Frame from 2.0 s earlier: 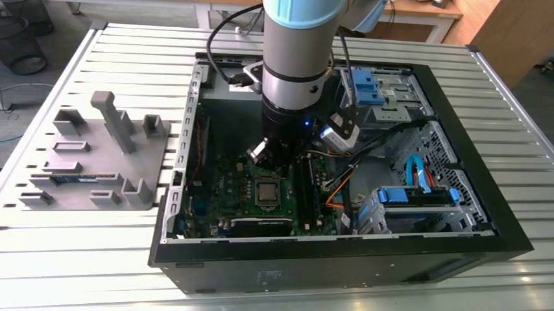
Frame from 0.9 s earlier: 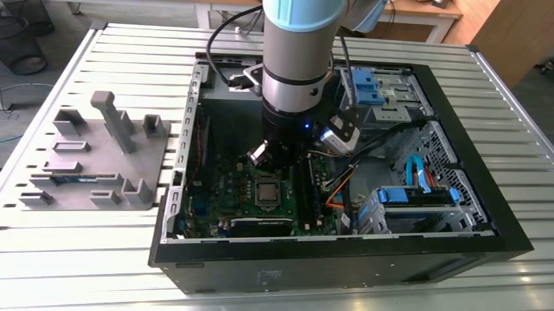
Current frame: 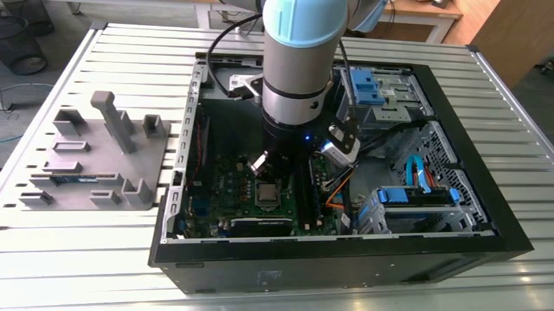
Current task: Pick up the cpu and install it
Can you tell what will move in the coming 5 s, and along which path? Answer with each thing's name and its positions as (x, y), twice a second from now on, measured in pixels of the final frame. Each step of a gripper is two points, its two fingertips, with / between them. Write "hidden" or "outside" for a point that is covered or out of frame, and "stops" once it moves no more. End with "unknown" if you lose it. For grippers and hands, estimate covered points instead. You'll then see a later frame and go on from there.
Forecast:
gripper: (286, 189)/(286, 189) (287, 192)/(287, 193) (289, 195)/(289, 195) (291, 198)/(290, 199) (291, 201)/(290, 201) (290, 203)/(290, 203) (290, 205)/(290, 205) stops

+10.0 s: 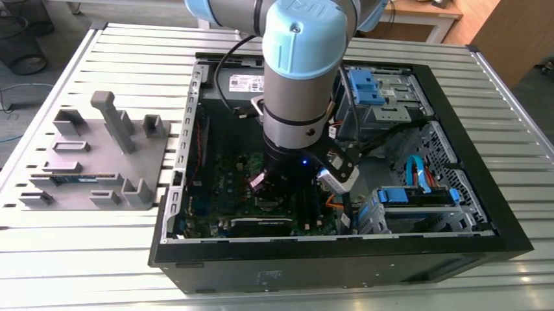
gripper: (288, 207)/(288, 207) (290, 207)/(290, 207) (290, 207)/(290, 207) (291, 208)/(290, 208) (291, 208)/(291, 208) (292, 207)/(291, 208) (292, 204)/(292, 204) (292, 203)/(292, 203) (288, 203)/(287, 203) (280, 201)/(280, 201) (280, 199)/(279, 199)

